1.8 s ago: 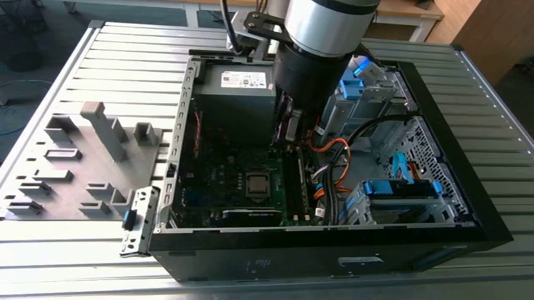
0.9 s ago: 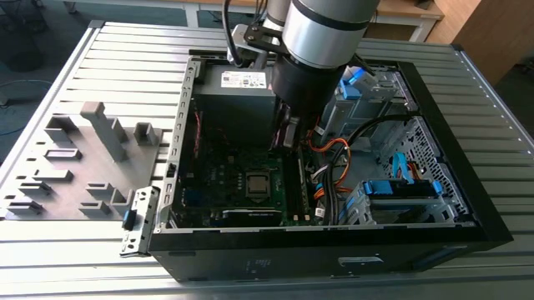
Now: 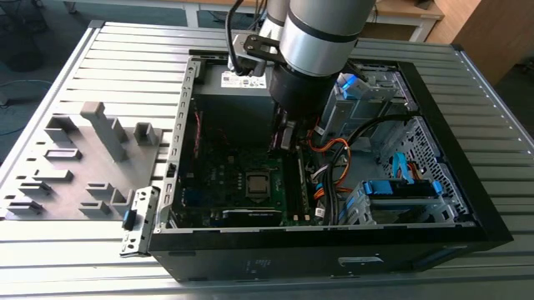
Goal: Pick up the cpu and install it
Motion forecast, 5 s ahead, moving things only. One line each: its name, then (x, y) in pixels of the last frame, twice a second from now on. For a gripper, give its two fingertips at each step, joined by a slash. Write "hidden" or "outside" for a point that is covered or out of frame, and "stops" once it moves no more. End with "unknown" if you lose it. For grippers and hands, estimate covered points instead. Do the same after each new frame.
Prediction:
gripper: (277, 151)/(277, 152) (276, 153)/(276, 153) (275, 154)/(275, 155) (275, 158)/(275, 158) (276, 158)/(276, 158) (276, 160)/(276, 160) (276, 160)/(276, 161) stops

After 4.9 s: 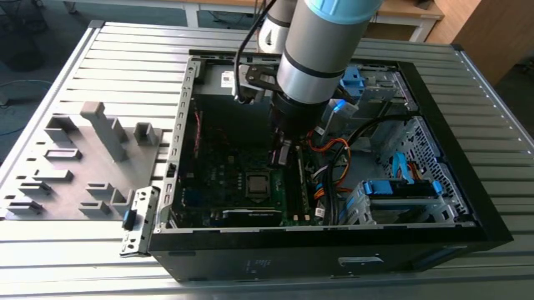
gripper: (275, 164)/(275, 164) (275, 164)/(275, 165) (275, 165)/(275, 166) (275, 166)/(275, 167) (275, 167)/(275, 167) (275, 168)/(275, 168) (275, 169)/(275, 169) (275, 171)/(275, 171) (274, 172)/(274, 172) stops

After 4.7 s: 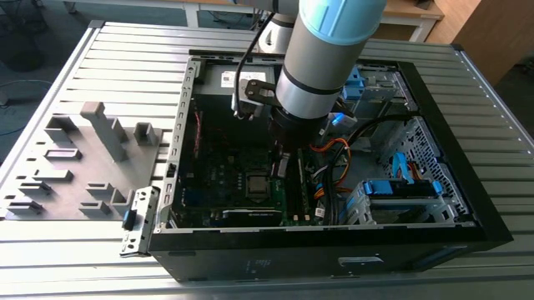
gripper: (274, 174)/(274, 174) (274, 176)/(274, 176) (274, 178)/(274, 178) (274, 179)/(274, 179) (274, 180)/(274, 180) (274, 181)/(274, 181) (274, 181)/(274, 181) (274, 183)/(274, 183) stops

